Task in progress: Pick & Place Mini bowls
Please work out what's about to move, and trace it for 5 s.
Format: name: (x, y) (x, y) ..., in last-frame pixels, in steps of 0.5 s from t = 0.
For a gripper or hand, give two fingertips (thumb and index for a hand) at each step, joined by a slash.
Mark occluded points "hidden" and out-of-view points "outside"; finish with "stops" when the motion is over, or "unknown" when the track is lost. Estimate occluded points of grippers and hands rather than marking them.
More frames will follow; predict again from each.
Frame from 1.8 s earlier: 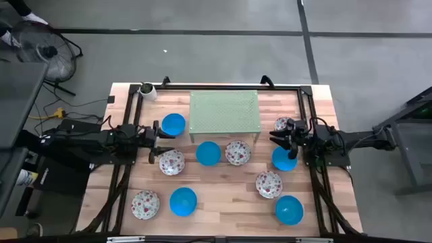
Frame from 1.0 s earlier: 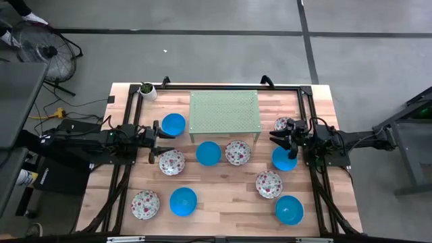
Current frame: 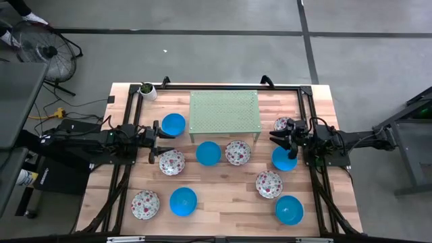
robot's right gripper: (269, 138)/(269, 133) (269, 138)/(269, 133) (269, 138)/(269, 133) (269, 138)/(269, 133) (269, 138)/(269, 133) (270, 133)/(270, 128) (275, 121)/(277, 116) (284, 111)/(288, 108) (278, 121)/(280, 117) (278, 120)/(283, 118) (275, 126)/(280, 125)

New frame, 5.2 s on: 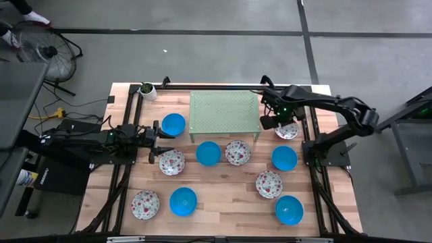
white floral bowl: (286, 128) (286, 128) (286, 128) (286, 128) (286, 128) (284, 127) (282, 125) (283, 123) (280, 117) (270, 111) (258, 105)
human hand: outside outside outside outside (296, 242)/(314, 234) (296, 242)/(315, 235) (297, 242)/(315, 235) outside outside outside (311, 242)/(309, 236)
robot's right gripper: (276, 128)/(282, 126) (281, 127)/(287, 126) (291, 122)/(296, 120) (291, 122)/(296, 119) (290, 122)/(294, 120) (292, 122)/(292, 122) (294, 118)/(294, 118) (294, 119)/(294, 119) (289, 118)/(289, 118) (279, 107)/(279, 107) (267, 102)/(267, 102)

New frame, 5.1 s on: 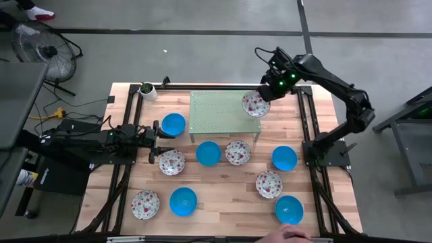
white floral bowl: (256, 104) (249, 104) (245, 105) (243, 105) stops
human hand: (311, 242)/(309, 236) (297, 240)/(294, 234) (288, 241)/(286, 234) (282, 241)/(281, 236) (277, 242)/(278, 237) (278, 242)/(279, 237) (279, 242)/(281, 237) (281, 242)/(284, 238) outside outside outside
robot's right gripper: (265, 101)/(265, 101) (259, 103)/(259, 103) (255, 103)/(255, 103) (253, 105)/(253, 105) (251, 105)/(251, 105) (251, 105)/(251, 105) (249, 105)/(253, 105) (249, 104)/(254, 104) (252, 103)/(257, 103) (263, 113)/(267, 111) (276, 127)/(278, 122)

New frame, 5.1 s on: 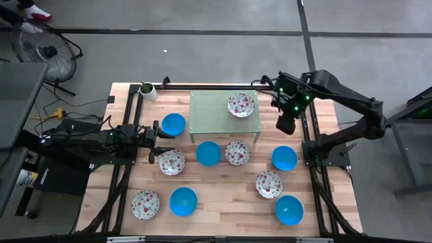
white floral bowl: (238, 153) (238, 153) (238, 153) (238, 153) (238, 153) (238, 153) (238, 153) (238, 153) (239, 155) (240, 158) (240, 161)
robot's right gripper: (278, 129)/(280, 123) (281, 144)/(281, 137) (284, 157)/(283, 149) (265, 172)/(263, 165) (247, 174)/(245, 167) (241, 168)/(239, 161) (241, 167)/(239, 162) (241, 165)/(240, 163) (240, 163)/(240, 163) (243, 166)/(242, 166) (243, 174)/(243, 174)

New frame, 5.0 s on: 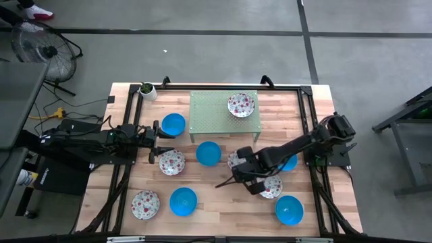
white floral bowl: (240, 161) (241, 155) (242, 149) (243, 140) (242, 126) (242, 112) (241, 103) stops
robot's right gripper: (243, 174)/(243, 174) (244, 177)/(244, 177) (246, 169)/(246, 169) (248, 149)/(248, 149) (255, 127)/(255, 127) (255, 114)/(255, 114) (250, 110)/(250, 110) (247, 109)/(247, 109) (246, 110)/(246, 110) stops

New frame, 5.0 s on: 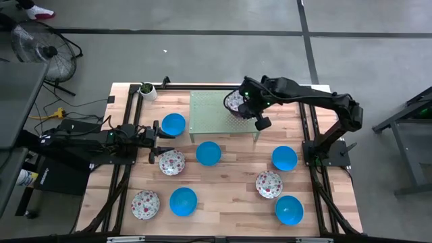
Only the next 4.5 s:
robot's right gripper: (245, 112)/(245, 112) (245, 112)/(245, 112) (245, 113)/(245, 112) (247, 113)/(245, 110) (248, 117)/(248, 115) (249, 109)/(249, 109) (248, 107)/(248, 107) (246, 109)/(246, 109) (248, 110)/(248, 110) (262, 122)/(262, 122)

